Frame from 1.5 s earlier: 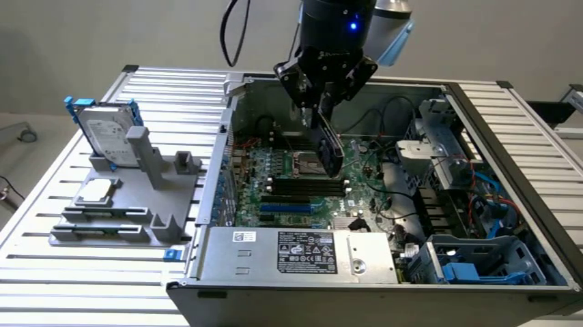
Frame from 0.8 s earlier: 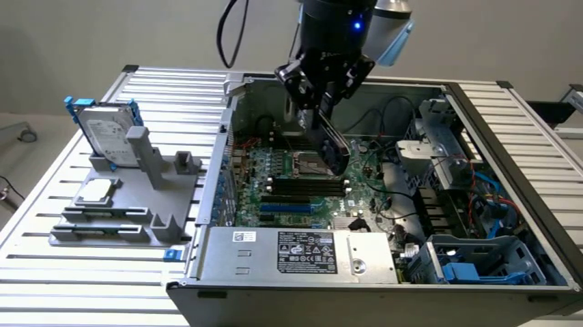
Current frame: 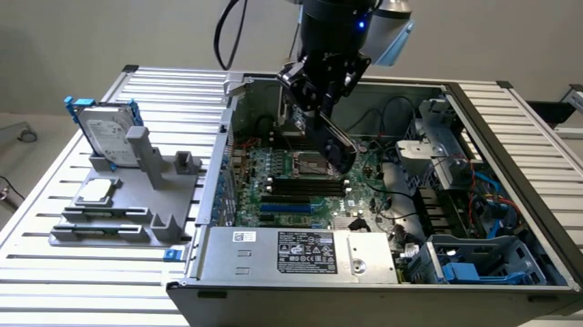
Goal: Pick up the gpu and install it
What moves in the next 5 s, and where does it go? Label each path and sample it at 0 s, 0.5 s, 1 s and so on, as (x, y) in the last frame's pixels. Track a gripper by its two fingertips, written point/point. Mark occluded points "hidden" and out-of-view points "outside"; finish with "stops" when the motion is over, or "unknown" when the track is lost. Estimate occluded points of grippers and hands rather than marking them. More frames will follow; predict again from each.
gripper: (320, 121)/(311, 125) (320, 121)/(311, 125) (319, 121)/(312, 126) (319, 121)/(312, 127) (318, 122)/(313, 128) (318, 124)/(313, 130) (318, 125)/(314, 132) (318, 126)/(316, 133) (319, 127)/(318, 134) (321, 129)/(320, 136) (322, 130)/(322, 138)

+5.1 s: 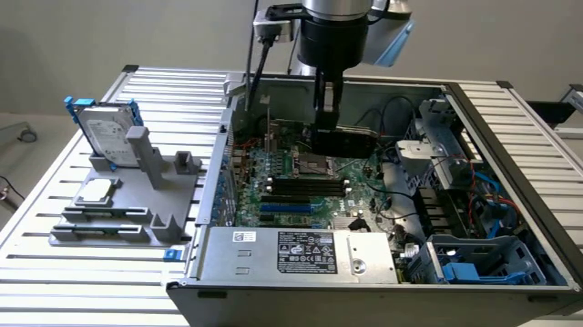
black graphics card: (322, 140) (320, 144) (318, 147) (314, 151) (307, 155) (304, 160) (302, 167) (297, 173) (294, 177) (293, 180) (292, 183)
gripper: (322, 131)/(322, 138) (319, 135)/(319, 143) (317, 138)/(318, 146) (314, 142)/(316, 150) (307, 146)/(309, 154) (305, 152)/(306, 159) (304, 160)/(306, 167) (299, 165)/(300, 173) (294, 169)/(295, 177) (293, 174)/(294, 181) (292, 178)/(293, 185)

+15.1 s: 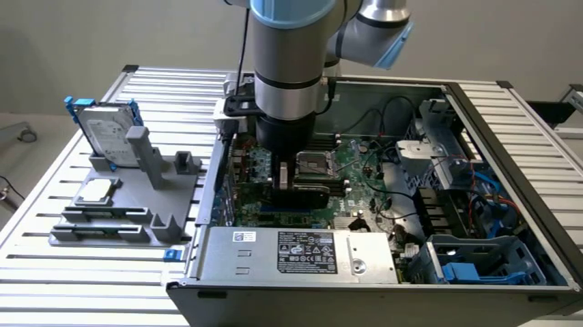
gripper: (281, 189)/(281, 197) (281, 188)/(281, 197) (281, 188)/(281, 197) (281, 189)/(281, 197) (281, 189)/(281, 197) (281, 188)/(281, 197) (281, 180)/(281, 198) (281, 173)/(281, 191) (280, 167)/(281, 184) (281, 171)/(281, 178) (281, 174)/(281, 174)

